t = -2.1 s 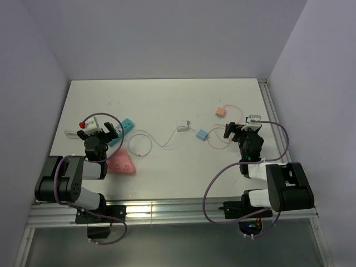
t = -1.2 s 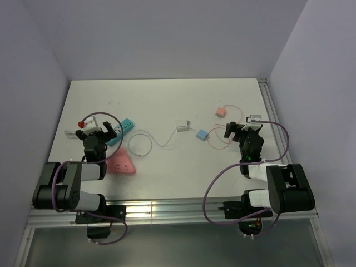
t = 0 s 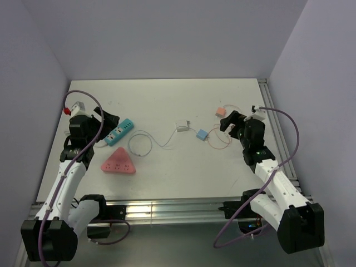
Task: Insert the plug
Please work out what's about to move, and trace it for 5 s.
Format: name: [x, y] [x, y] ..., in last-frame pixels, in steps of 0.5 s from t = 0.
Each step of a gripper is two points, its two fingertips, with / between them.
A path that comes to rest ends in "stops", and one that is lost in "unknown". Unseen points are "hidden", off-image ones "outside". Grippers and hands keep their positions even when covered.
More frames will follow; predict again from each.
white plug adapter: [182, 126] [182, 126] [182, 126] [182, 126] [182, 126] [182, 126] [182, 126] [182, 126] [182, 125] [181, 124] [178, 119]
robot's left gripper: [105, 128]/[118, 117] [122, 122]/[135, 115] [150, 112]/[163, 108] [179, 98]/[191, 96] [172, 108]/[187, 108] [172, 118]/[185, 117] [172, 120]/[185, 119] [173, 123]/[186, 122] [176, 125]/[188, 125] [177, 124]/[187, 124] [175, 105]/[186, 105]
robot's right gripper: [222, 120]/[238, 126] [224, 123]/[240, 130] [226, 126]/[241, 134] [232, 126]/[245, 137] [231, 121]/[244, 132] [231, 121]/[244, 131] [230, 121]/[243, 131] [229, 122]/[242, 131] [229, 122]/[241, 131] [228, 122]/[241, 131] [223, 123]/[236, 130]

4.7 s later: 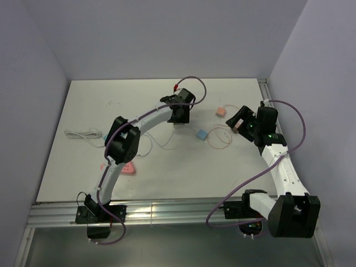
white plug adapter: [180, 123] [177, 115] [175, 128] [173, 142] [172, 147] [172, 150] [169, 153] [169, 125] [174, 102] [173, 98] [164, 102]
robot's left gripper: [174, 121]/[184, 122] [175, 99]/[185, 98] [174, 136]/[178, 131] [169, 145]/[168, 142] [170, 150]/[169, 146] [170, 152]/[168, 148] [166, 141]/[165, 135] [143, 114]/[152, 112] [143, 114]/[146, 114] [151, 106]/[148, 106] [156, 108]/[152, 107]
robot's right gripper: [227, 122]/[240, 131] [213, 124]/[225, 128] [191, 140]/[195, 127] [191, 152]/[187, 133] [179, 152]/[172, 136] [174, 155]/[168, 145] [172, 156]/[167, 148] [167, 119]/[169, 115] [179, 99]/[179, 101] [172, 96]/[171, 97] [162, 98]/[162, 98]

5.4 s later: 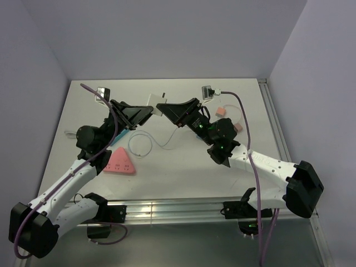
white plug adapter: [156, 105] [156, 107] [156, 115] [153, 124] [151, 128] [151, 132] [152, 136] [150, 138] [149, 125] [146, 122] [143, 122]
robot's left gripper: [156, 108]/[152, 107] [155, 106]/[154, 105] [153, 117]/[154, 116] [150, 127]/[152, 126] [146, 127]/[148, 127] [148, 134]/[150, 134] [149, 136]/[151, 137] [144, 131]/[149, 134] [140, 130]/[146, 134] [141, 126]/[144, 128] [142, 125]/[144, 127]
robot's right gripper: [158, 104]/[158, 104] [156, 102]/[157, 103] [161, 110]/[167, 107] [158, 120]/[160, 116] [158, 130]/[161, 125] [157, 134]/[155, 128] [155, 134]/[154, 132] [153, 134]/[152, 132] [153, 122]/[153, 121] [150, 122]/[149, 121] [148, 121]/[147, 119]

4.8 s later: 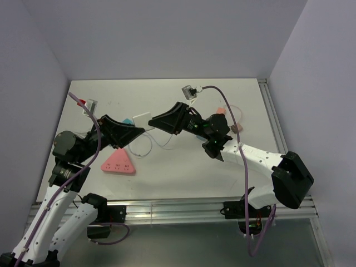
white plug adapter: [144, 122] [142, 121] [138, 123] [114, 132] [106, 139] [109, 140] [110, 140] [112, 140] [116, 142] [122, 144] [129, 144]
pink triangular power strip: [118, 163] [118, 163] [118, 163] [118, 163] [118, 163] [118, 163] [117, 163] [121, 161] [131, 157] [140, 154] [144, 154]
light blue cable: [154, 140] [154, 140] [154, 140] [154, 140] [154, 140] [154, 140] [154, 140] [155, 139] [157, 136] [159, 135] [162, 135]
robot's left gripper: [142, 126]/[144, 128] [143, 125]/[144, 125] [139, 125]/[143, 125] [109, 138]/[115, 137] [104, 144]/[110, 142] [108, 145]/[114, 143] [108, 145]/[115, 143] [109, 145]/[115, 143] [115, 145]/[121, 144] [120, 149]/[126, 148] [126, 147]/[132, 148]
robot's right gripper: [149, 121]/[148, 120] [147, 120]/[147, 118] [146, 120]/[151, 117] [142, 137]/[148, 134] [126, 157]/[133, 154] [125, 163]/[132, 160] [122, 164]/[128, 161] [122, 164]/[127, 162] [131, 161]/[134, 160] [147, 154]/[150, 153] [148, 155]/[151, 154]

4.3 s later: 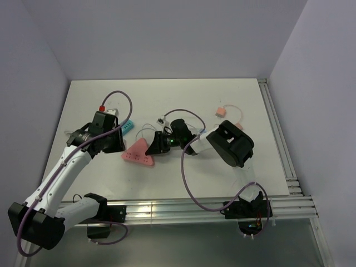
white plug adapter: [120, 144] [127, 144] [134, 145] [137, 145] [139, 147] [142, 147] [144, 146] [145, 146] [145, 145] [142, 150] [146, 149]
pink triangular power strip: [139, 154] [143, 154] [147, 155] [154, 154] [155, 153] [158, 153] [162, 155] [161, 156] [162, 156] [164, 158] [164, 164]
light blue cable: [159, 135] [161, 135] [163, 135] [166, 136] [166, 135] [168, 136] [170, 136] stops
robot's left gripper: [118, 148]/[124, 148] [126, 146]/[132, 147] [132, 148]/[138, 149] [135, 147]/[141, 148] [138, 149]/[144, 151] [139, 149]/[145, 151] [143, 147]/[148, 149] [143, 146]/[148, 148] [145, 146]/[150, 147] [142, 151]/[147, 150] [144, 151]/[149, 151]
robot's right gripper: [146, 154]/[149, 153] [148, 154]/[151, 154] [153, 154]/[156, 154] [162, 154]/[165, 154] [161, 153]/[164, 153] [165, 153]/[168, 153] [168, 156]/[172, 157] [168, 156]/[172, 157] [169, 157]/[171, 158] [171, 159]/[174, 160] [170, 162]/[172, 162]

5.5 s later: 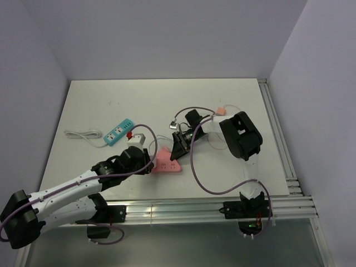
white plug adapter: [150, 162] [149, 163] [151, 161] [153, 156] [153, 156] [151, 156] [150, 157] [144, 157] [139, 157] stops
pink triangular power strip: [165, 162] [165, 161] [165, 160] [167, 157] [166, 157] [164, 158] [162, 159] [156, 161] [150, 161] stops
robot's left gripper: [147, 164]/[153, 164] [147, 163]/[153, 163] [149, 162]/[155, 162] [151, 158]/[157, 159] [156, 154]/[162, 155] [156, 153]/[162, 154] [146, 164]/[164, 164] [129, 145]/[149, 142] [132, 140]/[152, 139] [134, 138]/[153, 139] [137, 141]/[155, 142]
robot's right gripper: [171, 159]/[173, 160] [170, 158]/[172, 159] [171, 159]/[174, 159] [172, 156]/[175, 156] [173, 157]/[177, 157] [174, 156]/[178, 156] [167, 160]/[171, 159] [162, 160]/[166, 160] [162, 156]/[174, 151] [195, 133]/[209, 133] [199, 129]/[213, 130]

